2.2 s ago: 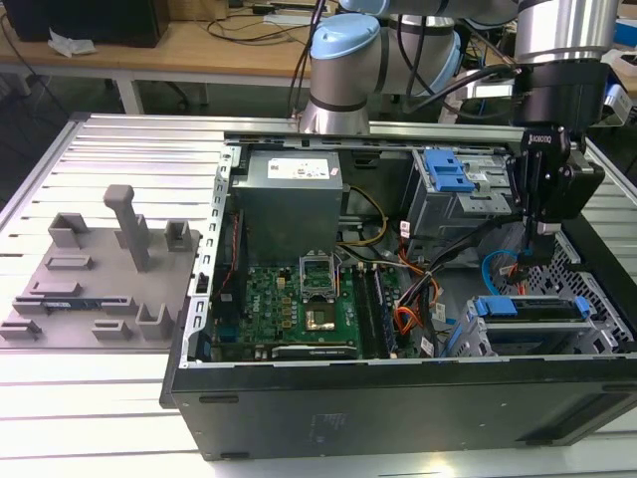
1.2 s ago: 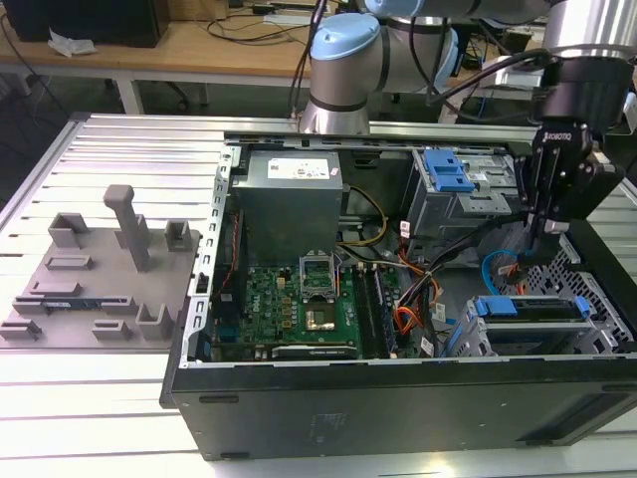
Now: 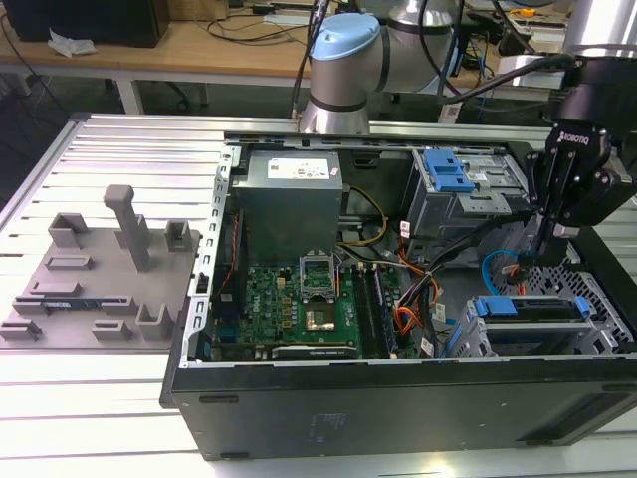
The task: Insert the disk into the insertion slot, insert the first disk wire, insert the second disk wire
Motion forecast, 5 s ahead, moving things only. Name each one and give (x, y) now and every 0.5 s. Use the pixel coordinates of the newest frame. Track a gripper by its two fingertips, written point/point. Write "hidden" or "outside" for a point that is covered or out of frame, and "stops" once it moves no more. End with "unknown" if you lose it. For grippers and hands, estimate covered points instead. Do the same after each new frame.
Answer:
gripper: (545, 256)/(549, 258) (544, 254)/(548, 257) (545, 255)/(548, 259) (546, 262)/(549, 265) (551, 271)/(554, 275) (548, 269)/(551, 273) stops

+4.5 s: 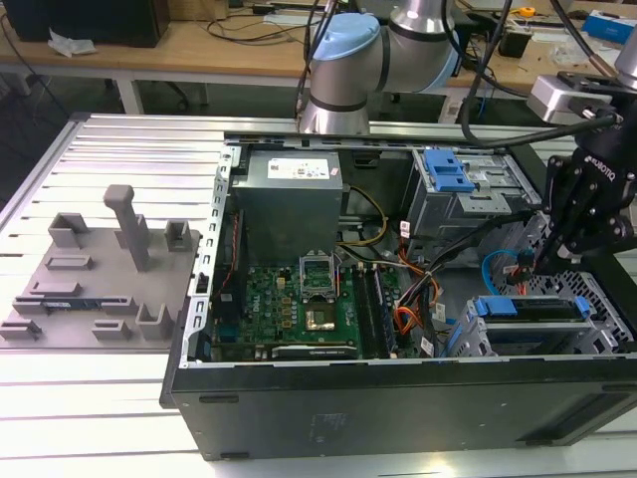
gripper: (548, 265)/(551, 269) (548, 265)/(551, 270) (550, 266)/(553, 271) (553, 269)/(556, 274) (557, 274)/(560, 278) (559, 275)/(562, 280) stops

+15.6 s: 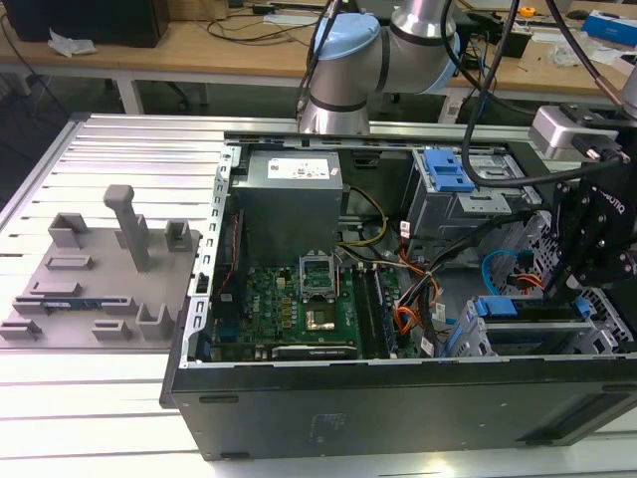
gripper: (558, 293)/(561, 298) (556, 294)/(560, 299) (553, 298)/(556, 304) (557, 287)/(564, 298) (563, 270)/(573, 286) (563, 270)/(574, 286) (563, 271)/(574, 286) (563, 271)/(574, 286) (563, 271)/(574, 286) (554, 251)/(565, 265) (548, 246)/(560, 259)

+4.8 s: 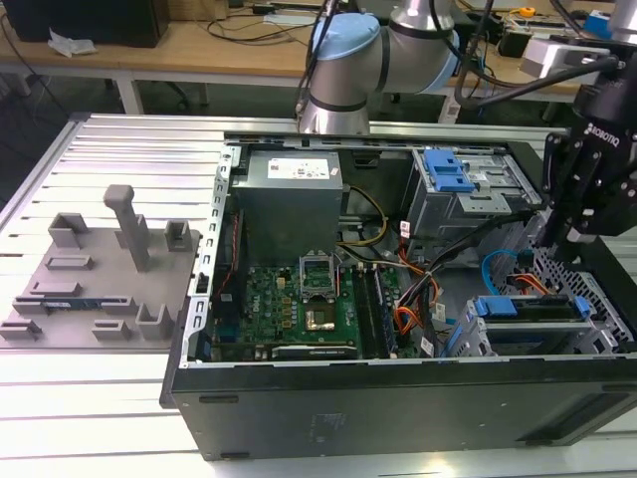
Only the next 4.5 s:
gripper: (551, 247)/(563, 260) (547, 246)/(558, 258) (552, 246)/(563, 258) (537, 249)/(548, 261) (527, 251)/(538, 263) (522, 251)/(533, 262) stops

